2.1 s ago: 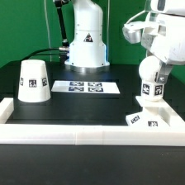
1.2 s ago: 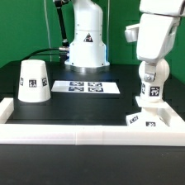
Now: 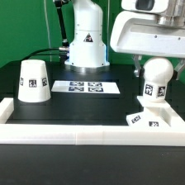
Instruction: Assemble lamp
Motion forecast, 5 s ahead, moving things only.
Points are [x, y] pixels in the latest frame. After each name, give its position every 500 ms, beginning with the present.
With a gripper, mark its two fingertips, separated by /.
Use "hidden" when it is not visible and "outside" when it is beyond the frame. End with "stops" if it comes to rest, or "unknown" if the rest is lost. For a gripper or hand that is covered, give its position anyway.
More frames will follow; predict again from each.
white lamp bulb: [158, 79] [156, 79] [155, 80] [156, 80] [156, 80] [156, 80] [153, 80] [151, 80] [151, 80] [156, 80] [156, 80]
white lamp base: [150, 117] [150, 117] [150, 117] [150, 117] [150, 117] [150, 117] [148, 117] [146, 118] [145, 118] [147, 117] [149, 117]
gripper: [143, 77]/[171, 79] [140, 76]/[169, 81] [143, 76]/[170, 82] [142, 76]/[177, 79] [143, 80]/[173, 78] [149, 81]/[170, 76] [154, 82]/[159, 76] [164, 83]/[152, 76] [160, 85]/[140, 77] [151, 83]/[136, 78] [142, 81]/[142, 81]

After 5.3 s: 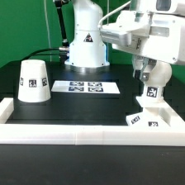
gripper: [140, 79]/[140, 79] [144, 76]/[135, 73] [159, 69]/[136, 63] [164, 75]/[143, 69] [164, 81]/[143, 73] [162, 83]/[146, 76] [160, 83]/[147, 76] [155, 81]/[158, 76] [150, 80]/[161, 77] [146, 79]/[167, 78] [145, 79]/[172, 79]

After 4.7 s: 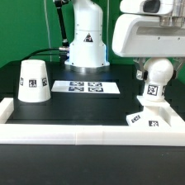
white lamp bulb: [158, 79] [158, 80] [157, 80] [158, 80] [156, 80] [151, 80] [147, 79] stops
white lamp base: [150, 116] [151, 116] [150, 116] [150, 116] [147, 115] [144, 116] stops
gripper: [146, 79]/[170, 78] [145, 78]/[173, 79] [143, 78]/[172, 80] [145, 77]/[172, 81] [146, 77]/[166, 82] [153, 76]/[166, 82] [154, 72]/[174, 78] [159, 64]/[181, 70] [152, 65]/[181, 72] [116, 64]/[145, 68] [99, 63]/[126, 67]

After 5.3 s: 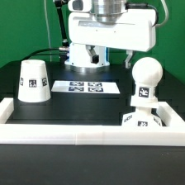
white conical lampshade: [34, 82] [34, 82] [34, 82] [34, 82] [34, 82] [34, 82] [34, 82] [37, 80] [43, 77] [50, 74] [64, 66]
gripper: [97, 63]/[124, 67] [64, 60]/[91, 62] [42, 54]/[69, 56] [39, 56]/[66, 58] [38, 57]/[65, 59] [33, 61]/[59, 63] [34, 69]/[54, 71] [40, 69]/[44, 69] [41, 69]/[42, 69] [62, 63]/[64, 63] [86, 46]/[88, 46]

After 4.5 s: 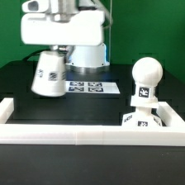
white lamp base: [143, 116] [143, 116] [143, 116] [143, 116] [143, 116] [143, 116] [143, 116] [143, 116] [139, 116] [133, 116] [127, 116]
white conical lampshade: [50, 74] [64, 66] [78, 58] [109, 40] [124, 29] [133, 29] [147, 44] [148, 62] [142, 70] [136, 74] [130, 79]
gripper: [62, 63]/[64, 63] [86, 46]/[88, 46] [94, 43]/[95, 42] [127, 18]/[129, 17] [139, 11]/[141, 10] [150, 11]/[152, 10] [172, 23]/[174, 23] [165, 45]/[168, 45] [163, 55]/[166, 55] [163, 60]/[166, 59] [146, 58]/[182, 56]

